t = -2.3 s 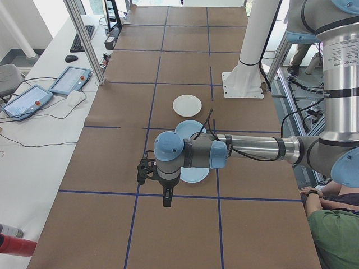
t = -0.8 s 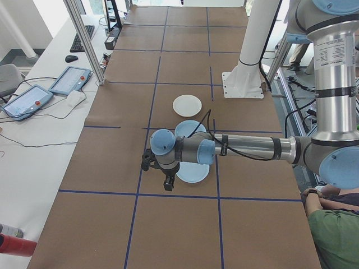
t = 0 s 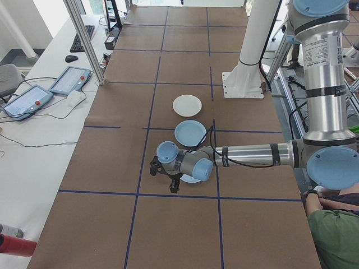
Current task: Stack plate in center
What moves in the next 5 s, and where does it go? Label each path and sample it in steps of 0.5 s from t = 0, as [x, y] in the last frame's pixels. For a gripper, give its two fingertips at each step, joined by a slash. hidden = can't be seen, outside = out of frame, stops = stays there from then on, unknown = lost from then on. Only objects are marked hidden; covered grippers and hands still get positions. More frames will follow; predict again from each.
light blue plate: [192, 167] [192, 167] [192, 167] [192, 167] [192, 168] [192, 168] [190, 154] [188, 142] [189, 138] [190, 133] [191, 131]
black robot gripper: [173, 193]/[176, 189] [176, 192]/[179, 189] [179, 192]/[182, 189] [182, 191]/[185, 188] [183, 191]/[185, 189] [183, 192]/[185, 190] [177, 178]/[179, 176] [174, 165]/[175, 164] [178, 159]/[180, 157] [183, 152]/[184, 151] [185, 144]/[187, 143]

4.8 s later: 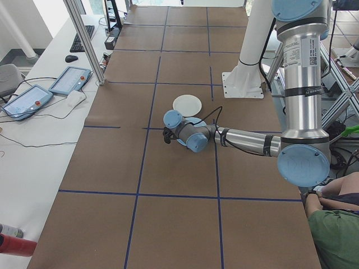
white plate: [187, 105] [187, 105] [187, 105] [187, 105] [187, 105] [187, 105] [187, 105] [187, 105] [189, 101] [192, 103] [192, 115]
black robot gripper: [186, 148]/[187, 147] [185, 137]/[187, 136] [184, 126]/[186, 125] [184, 118]/[186, 117] [186, 117]/[189, 115] [189, 115]/[191, 114] [190, 115]/[192, 114] [190, 115]/[191, 114] [188, 113]/[190, 113] [186, 119]/[188, 118] [185, 132]/[187, 131]

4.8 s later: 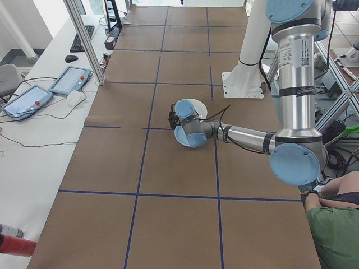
white plate: [192, 111] [192, 121] [192, 130] [191, 131] stops
black robot gripper: [186, 128]/[187, 128] [185, 139]/[186, 138] [184, 148]/[186, 147] [184, 153]/[186, 152] [180, 162]/[182, 160] [166, 181]/[169, 178] [154, 198]/[157, 195] [156, 201]/[158, 198] [158, 204]/[159, 201] stops

